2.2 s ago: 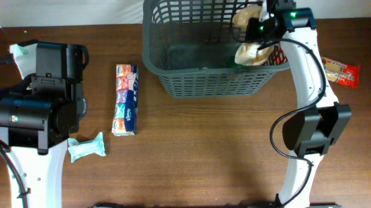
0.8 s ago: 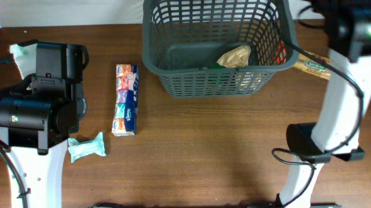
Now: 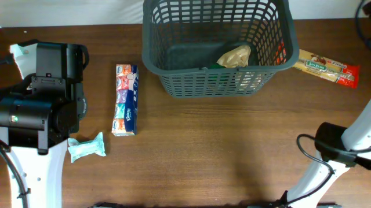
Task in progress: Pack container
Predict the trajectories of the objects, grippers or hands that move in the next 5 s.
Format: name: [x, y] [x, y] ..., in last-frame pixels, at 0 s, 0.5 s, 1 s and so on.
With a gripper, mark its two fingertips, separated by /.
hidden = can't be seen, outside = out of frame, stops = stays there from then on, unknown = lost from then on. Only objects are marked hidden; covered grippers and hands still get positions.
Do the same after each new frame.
robot's right gripper: outside [335, 61]/[344, 87] [337, 51]/[341, 78] [339, 38]/[340, 65] [329, 49]/[332, 74] [328, 53]/[331, 78] [324, 65]/[327, 88] [321, 71]/[325, 93] [322, 79]/[326, 100] [324, 58]/[329, 82] [334, 35]/[337, 61]

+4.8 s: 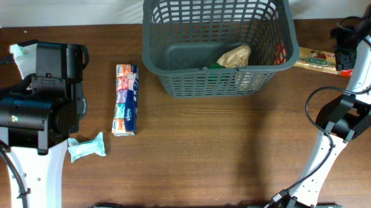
spaghetti packet with red ends: [319, 61] [319, 61] [319, 61] [318, 62] [318, 63] [318, 66] [319, 68] [319, 70] [322, 74] [323, 73] [356, 17]
robot's right gripper: [332, 39]/[336, 65] [335, 34]/[336, 59] [331, 26]/[334, 52] [317, 41]/[322, 65] [314, 60]/[320, 83] [316, 71]/[320, 93] [317, 56]/[323, 78] [315, 63]/[319, 85] [317, 73]/[319, 81] [325, 73]/[325, 73] outside

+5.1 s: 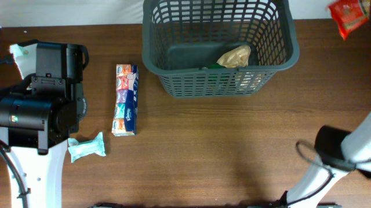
spaghetti packet with red ends: [363, 6] [267, 7] [250, 32] [243, 46] [240, 52] stops
robot's left gripper: [7, 99]/[53, 82] [7, 99]/[53, 82] [7, 99]/[53, 82] [7, 99]/[53, 82] [7, 99]/[53, 82] [7, 99]/[53, 82] [8, 98]/[54, 81] [44, 94]/[87, 81] [66, 92]/[107, 81] [90, 79]/[124, 78] [100, 86]/[129, 82]
robot's right gripper: outside outside [253, 17]/[254, 17] [246, 37]/[255, 36] [237, 29]/[263, 29] outside outside [364, 63]/outside [357, 71]/outside stops

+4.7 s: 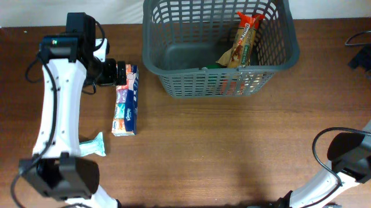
Kleenex tissue multipack: [126, 100] [126, 100] [126, 100] [126, 100] [126, 100] [126, 100] [127, 99] [115, 90] [106, 67] [117, 35] [157, 22]
robot's left gripper: [92, 83]/[124, 80] [105, 90]/[132, 87] [117, 100]/[143, 97] [114, 101]/[140, 99] [115, 98]/[141, 96] [116, 101]/[142, 99] [121, 103]/[137, 102] [123, 104]/[129, 104] [74, 66]/[81, 63] [99, 13]/[108, 11] outside

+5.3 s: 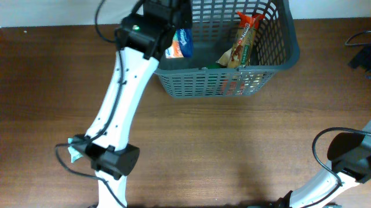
Kleenex tissue multipack: [180, 22] [188, 39] [187, 50] [186, 54] stops
robot's left gripper: [172, 5]/[180, 4] [183, 20]/[194, 19] [180, 22]/[196, 22] [171, 23]/[204, 23] [99, 19]/[143, 15] [50, 66]/[81, 38] [49, 115]/[61, 80] [75, 148]/[78, 119] [83, 163]/[88, 134] [87, 162]/[87, 134] [85, 163]/[80, 135]

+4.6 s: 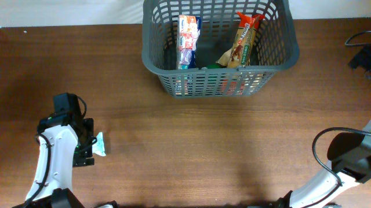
small teal packet: [87, 148] [87, 148] [87, 148] [87, 148] [87, 148] [87, 148] [75, 132] [37, 87] [107, 2] hidden hidden
robot's left gripper: [86, 163]/[85, 135] [84, 159]/[80, 131] [84, 163]/[81, 137] [83, 158]/[80, 132] [86, 161]/[84, 136] [87, 161]/[84, 136] [88, 146]/[88, 145] [31, 84]/[32, 83] outside [179, 15]/[181, 15] [186, 32]/[189, 32]

